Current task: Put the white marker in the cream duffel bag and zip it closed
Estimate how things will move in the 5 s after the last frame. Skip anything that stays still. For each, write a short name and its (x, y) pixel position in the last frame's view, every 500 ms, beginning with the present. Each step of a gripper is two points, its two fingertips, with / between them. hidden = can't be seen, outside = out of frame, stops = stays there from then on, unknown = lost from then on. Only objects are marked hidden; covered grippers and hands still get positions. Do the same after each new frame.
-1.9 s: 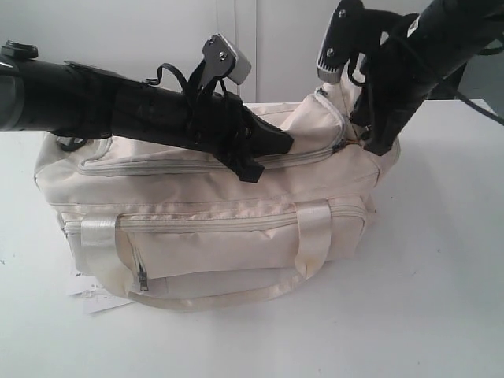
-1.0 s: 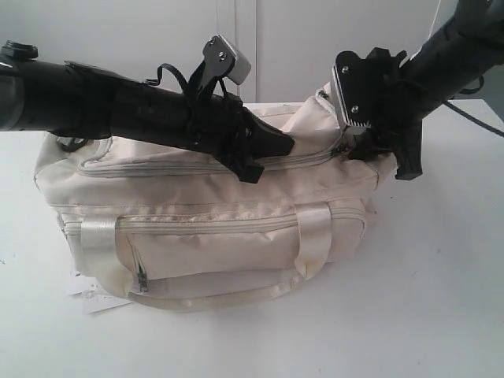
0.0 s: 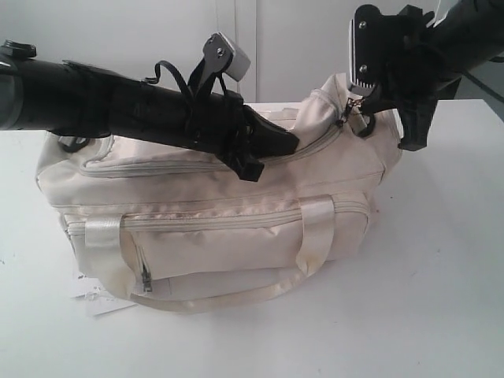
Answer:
left gripper: (295, 146)/(297, 139) (295, 145)/(297, 138) (299, 156)/(285, 129) (305, 153)/(289, 117) (339, 180)/(316, 139) (325, 164)/(319, 155) (325, 158)/(320, 150) (331, 166)/(319, 146) (341, 182)/(319, 140) (345, 198)/(325, 157) (329, 177)/(322, 163)
right gripper: (361, 109)/(360, 103) (357, 102)/(355, 96) (364, 98)/(362, 92) (367, 124)/(365, 117) (365, 126)/(362, 119) (356, 122)/(354, 116) (354, 104)/(351, 98) (364, 111)/(360, 105) (380, 128)/(377, 122) (392, 152)/(388, 144) (385, 153)/(382, 146)

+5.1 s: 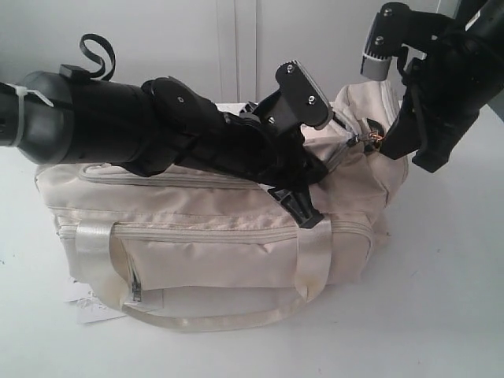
left gripper: (326, 173)/(321, 164) (327, 178)/(318, 159) (334, 191)/(313, 149) (329, 182)/(314, 152) (324, 173)/(314, 154) (320, 166)/(314, 157) (320, 166)/(314, 157) (322, 167)/(312, 151) (327, 168)/(310, 135) (329, 165)/(306, 123) (270, 151)/(256, 121)
right gripper: (383, 154)/(380, 146) (379, 148)/(375, 141) (376, 142)/(372, 135) (365, 130)/(361, 123) (354, 119)/(350, 112) (343, 108)/(340, 101) (336, 103)/(332, 96) (332, 94)/(328, 86) (334, 79)/(330, 68) (342, 90)/(338, 79) (360, 114)/(354, 104)

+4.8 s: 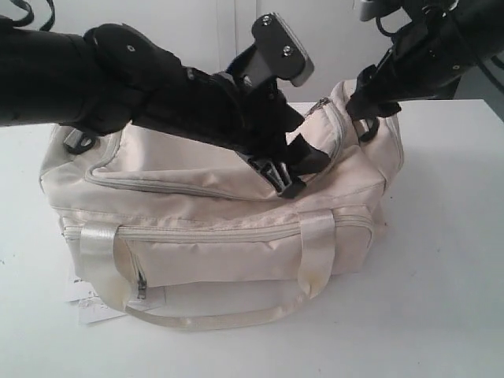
left gripper: (328, 161)/(303, 120) (203, 140)/(202, 123) (96, 127)/(102, 116) (9, 118)/(15, 106) outside outside outside outside outside outside outside
right gripper: (353, 117)/(347, 108) (368, 110)/(361, 99) outside outside outside outside outside outside outside outside outside

